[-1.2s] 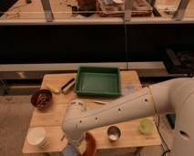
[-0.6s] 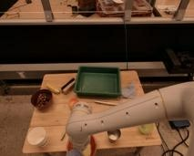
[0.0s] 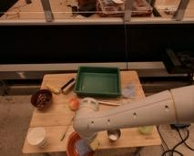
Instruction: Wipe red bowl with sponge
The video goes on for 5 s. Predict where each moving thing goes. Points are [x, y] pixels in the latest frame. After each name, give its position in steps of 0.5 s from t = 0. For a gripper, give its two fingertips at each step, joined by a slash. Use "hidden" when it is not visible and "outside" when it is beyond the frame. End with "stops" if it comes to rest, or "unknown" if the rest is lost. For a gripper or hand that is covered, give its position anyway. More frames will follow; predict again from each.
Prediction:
blue sponge: [83, 147] [78, 144] [70, 147] [68, 152] [73, 154] [79, 153] [76, 150] [73, 147] [69, 149] [72, 151] [78, 152]
robot's right gripper: [88, 141]/[83, 136] [84, 137]/[80, 133] [74, 139]/[69, 135] [71, 146]/[66, 142] [77, 151]/[72, 146] [85, 148]/[80, 144] [84, 141]/[80, 136] [77, 140]/[72, 136] [73, 142]/[68, 138] [75, 144]/[70, 140] [83, 147]/[78, 142]

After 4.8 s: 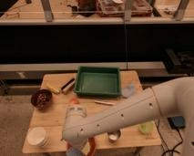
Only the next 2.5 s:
blue sponge: [74, 153] [83, 150] [82, 144] [75, 144] [72, 149] [76, 152]
robot's right gripper: [78, 147]/[73, 142] [87, 145]/[82, 140] [87, 137]/[82, 132] [78, 135]/[73, 131] [75, 142]/[70, 138] [80, 146]/[75, 142]

